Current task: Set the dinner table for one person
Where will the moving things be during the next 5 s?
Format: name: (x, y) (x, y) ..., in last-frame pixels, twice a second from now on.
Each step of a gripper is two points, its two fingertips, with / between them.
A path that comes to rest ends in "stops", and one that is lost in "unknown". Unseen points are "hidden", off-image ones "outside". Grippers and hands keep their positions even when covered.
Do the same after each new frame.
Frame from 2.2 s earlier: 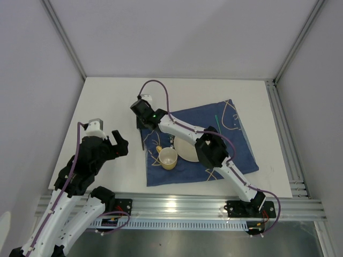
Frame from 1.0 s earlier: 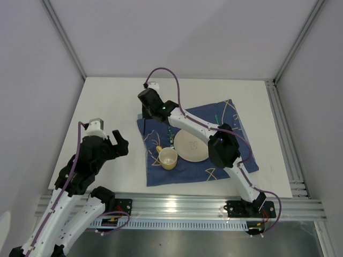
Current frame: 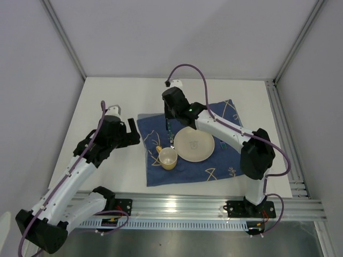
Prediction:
black knife: (166, 114) (183, 119) (190, 123) (190, 126) stops
robot's left gripper: (121, 139)/(139, 135) (129, 132)/(148, 129) (137, 126)/(154, 125) (141, 128)/(158, 128) (128, 123)/(147, 121) (109, 128)/(130, 123) (102, 136)/(123, 130) (97, 139)/(119, 133) (99, 142)/(120, 138) (99, 145)/(120, 141) (100, 145)/(121, 141)
robot's right gripper: (169, 110)/(169, 110) (187, 112)/(187, 112) (193, 114)/(193, 114) (191, 119)/(198, 119) (178, 118)/(178, 118) (158, 125)/(158, 125) (142, 135)/(142, 135) (142, 137)/(142, 137) (142, 139)/(142, 139) (147, 138)/(147, 138) (144, 133)/(144, 133)

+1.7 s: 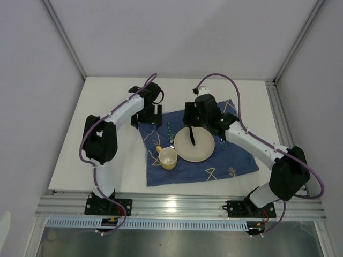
robot's left gripper: (138, 128)/(156, 128) (117, 122)/(137, 118) (104, 133)/(125, 127) (100, 137)/(121, 131) (97, 140)/(118, 135) (100, 145)/(121, 141) (99, 145)/(120, 141) (100, 146)/(121, 143) (101, 148)/(122, 144) (106, 143)/(126, 140) (108, 142)/(128, 138)
robot's right gripper: (184, 119)/(194, 118) (167, 118)/(167, 118) (149, 129)/(149, 129) (142, 139)/(142, 139) (141, 137)/(141, 137) (144, 137)/(144, 137) (147, 136)/(147, 136) (143, 128)/(143, 128) (147, 123)/(147, 123) (147, 124)/(154, 122) (153, 132)/(158, 129)

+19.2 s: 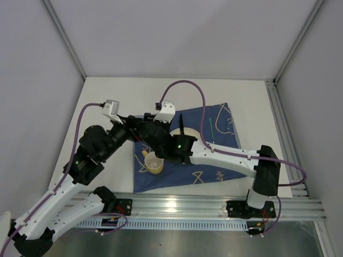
robot's left gripper: (144, 119)/(158, 122) (150, 121)/(164, 123) (143, 116)/(160, 120) (127, 105)/(145, 105) (149, 93)/(163, 100) (173, 112)/(181, 120) (182, 121)/(191, 128) (181, 124)/(190, 131) (178, 132)/(182, 141) (179, 140)/(178, 144) (185, 138)/(184, 140)
robot's right gripper: (144, 123)/(157, 124) (148, 125)/(157, 126) (162, 120)/(183, 122) (200, 120)/(221, 122) (210, 105)/(230, 106) (213, 119)/(232, 120) (211, 131)/(231, 131) (208, 136)/(228, 135) (210, 140)/(229, 139) (215, 143)/(235, 142) (222, 148)/(242, 147)

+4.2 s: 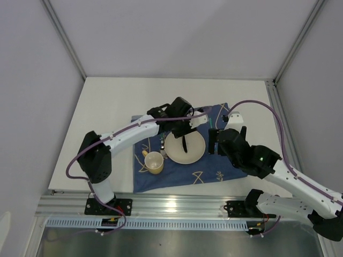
black knife: (183, 133) (183, 133) (183, 133) (182, 133) (182, 133) (182, 133) (181, 132) (186, 130) (191, 131) (194, 132) (197, 133)
robot's left gripper: (182, 126)/(184, 134) (181, 139)/(180, 141) (186, 139)/(185, 140) (183, 135)/(181, 138) (185, 134)/(182, 137) (186, 134)/(185, 135) (184, 136)/(184, 136) (185, 133)/(185, 133) (190, 126)/(188, 130) (189, 132)/(186, 136) (190, 132)/(187, 137)
robot's right gripper: (210, 141)/(230, 140) (218, 144)/(238, 143) (223, 146)/(243, 147) (225, 144)/(244, 145) (223, 144)/(243, 144) (223, 143)/(243, 144) (223, 143)/(242, 143) (220, 142)/(239, 142) (216, 142)/(236, 142) (217, 143)/(237, 143) (220, 144)/(239, 145)

